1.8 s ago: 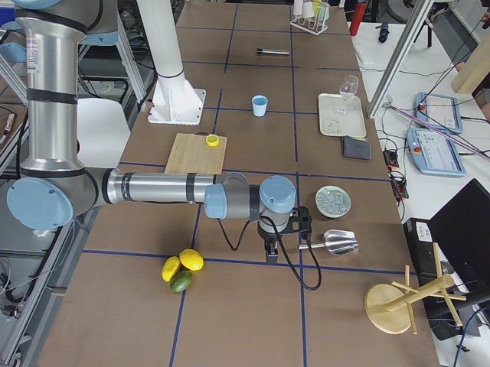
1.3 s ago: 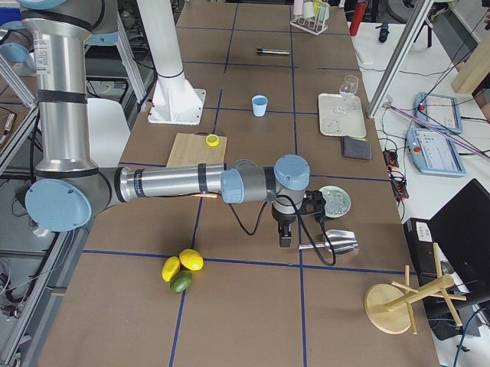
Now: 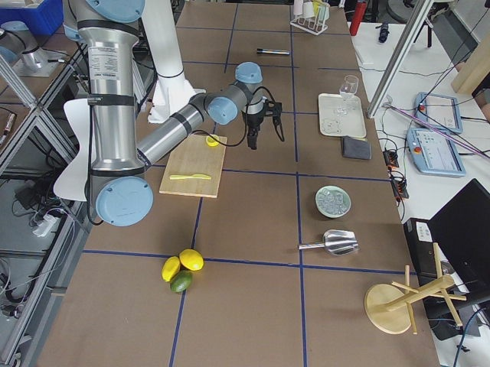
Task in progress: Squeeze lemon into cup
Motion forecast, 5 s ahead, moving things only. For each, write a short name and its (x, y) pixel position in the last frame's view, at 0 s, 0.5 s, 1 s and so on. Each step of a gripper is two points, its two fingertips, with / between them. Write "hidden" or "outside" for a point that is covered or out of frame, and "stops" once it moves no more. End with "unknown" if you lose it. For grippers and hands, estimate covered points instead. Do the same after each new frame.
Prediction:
robot's left gripper: outside/(286, 3) (288, 3)/(287, 9) (287, 11)/(287, 17) stops
robot's right gripper: (257, 131)/(253, 148) (237, 124)/(232, 140) (223, 126)/(220, 141) (218, 129)/(215, 143) (217, 129)/(214, 143) (215, 131)/(213, 144) (214, 132)/(212, 145) stops

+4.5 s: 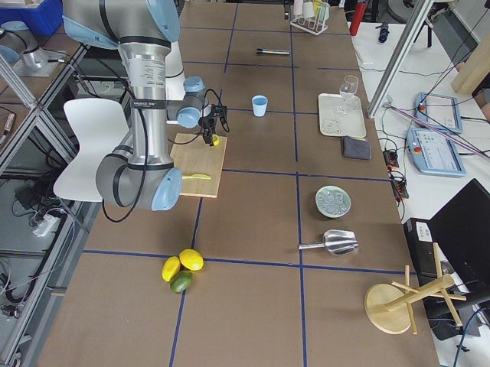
yellow lemon slice: (214, 140) (214, 139) (215, 138) (220, 132) (227, 122) (239, 103) (249, 96) (258, 94) (263, 93) hidden hidden
robot's right gripper: (214, 135)/(212, 145) (214, 135)/(213, 145) (214, 134)/(213, 144) (217, 130)/(215, 139) (224, 119)/(222, 126) (233, 101)/(231, 107) (255, 87)/(253, 93) (265, 87)/(263, 93) (262, 92)/(259, 98) (261, 89)/(258, 99) (263, 83)/(258, 95)

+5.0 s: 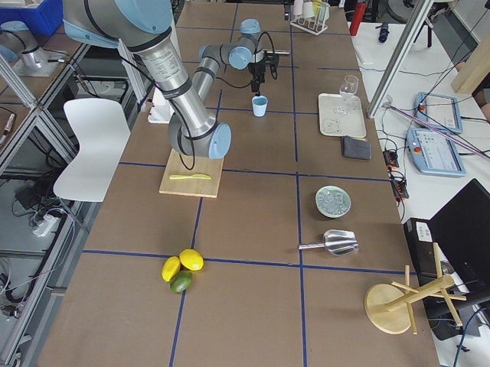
steel muddler with black tip: (273, 52) (273, 52) (273, 52) (273, 52) (273, 52) (273, 52) (275, 51) (276, 50) (278, 48) (287, 39) (298, 28)
robot's left gripper: (286, 14)/(286, 20) (282, 28)/(282, 33) (276, 38)/(276, 44) (275, 44)/(274, 51) (274, 49)/(273, 56) (276, 47)/(275, 54) (277, 48)/(276, 55) (276, 50)/(276, 55) (280, 49)/(279, 52) (288, 40)/(287, 43) (297, 28)/(296, 31)
robot's right gripper: (262, 83)/(258, 96) (271, 87)/(268, 101) (287, 92)/(284, 108) (292, 100)/(291, 118) (294, 100)/(294, 118) (294, 99)/(294, 117) (294, 99)/(294, 117) (295, 99)/(294, 117) (295, 99)/(295, 116) (296, 100)/(295, 118) (296, 106)/(294, 123)

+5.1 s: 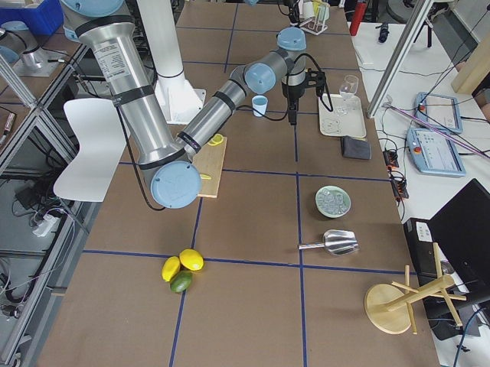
steel muddler with black tip: (300, 25) (293, 32) (286, 38) (279, 44) (274, 51) (271, 58) (270, 63) (269, 68) (269, 74) (269, 78) hidden
robot's left gripper: (299, 26)/(298, 29) (296, 25)/(295, 28) (288, 35)/(287, 37) (282, 42)/(281, 45) (275, 53)/(274, 56) (274, 57)/(272, 60) (273, 63)/(271, 65) (273, 67)/(271, 70) (273, 72)/(271, 75) (273, 76)/(272, 79) (273, 78)/(272, 81)
robot's right gripper: (295, 106)/(294, 124) (294, 112)/(292, 130) (293, 117)/(290, 135) (291, 122)/(287, 140) (290, 126)/(287, 144) (289, 128)/(285, 146) (289, 131)/(285, 149) (289, 133)/(284, 151) stops

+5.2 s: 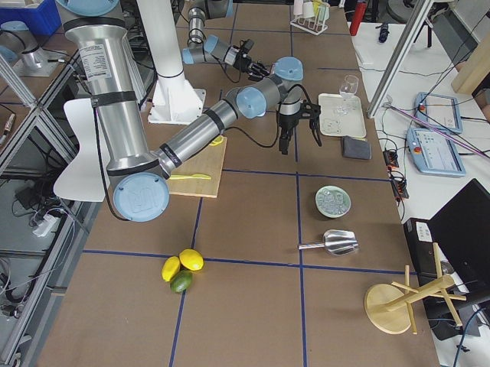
steel muddler with black tip: hidden hidden hidden hidden hidden hidden (286, 48) (283, 40) (279, 32) (270, 34) (265, 37)
robot's left gripper: (273, 78)/(272, 81) (270, 81)/(268, 84) (269, 85)/(267, 89) (269, 86)/(267, 90) (271, 79)/(269, 82) (282, 58)/(279, 61) (294, 46)/(291, 49) (294, 35)/(292, 37) (287, 28)/(286, 31) (273, 30)/(272, 34) (267, 42)/(266, 45)
robot's right gripper: (289, 136)/(285, 153) (289, 136)/(285, 154) (289, 136)/(284, 154) (289, 136)/(285, 154) (288, 138)/(283, 156) (289, 139)/(284, 157) (289, 145)/(286, 164) (283, 166)/(283, 187) (269, 192)/(271, 216) (260, 203)/(263, 228) (262, 202)/(264, 227)

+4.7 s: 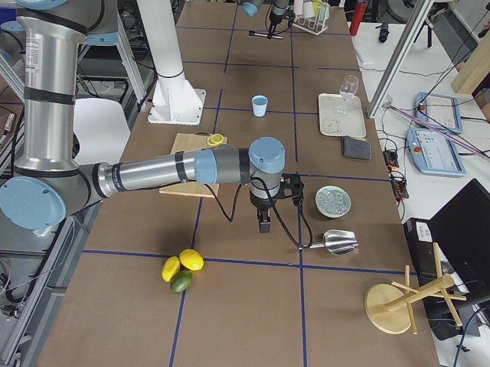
steel muddler with black tip: (266, 35) (264, 39) (263, 42) (263, 45) stops
robot's left gripper: (269, 35)/(269, 38) (266, 43)/(266, 46) (266, 44)/(265, 47) (267, 44)/(266, 48) (271, 38)/(269, 47) (286, 19)/(285, 27) outside/(292, 3) outside outside stops
robot's right gripper: (261, 203)/(263, 228) (263, 201)/(265, 227) (263, 201)/(265, 226) (263, 200)/(266, 226) (265, 199)/(268, 225) (267, 203)/(270, 229) (271, 214)/(272, 240) (272, 217)/(273, 243) stops

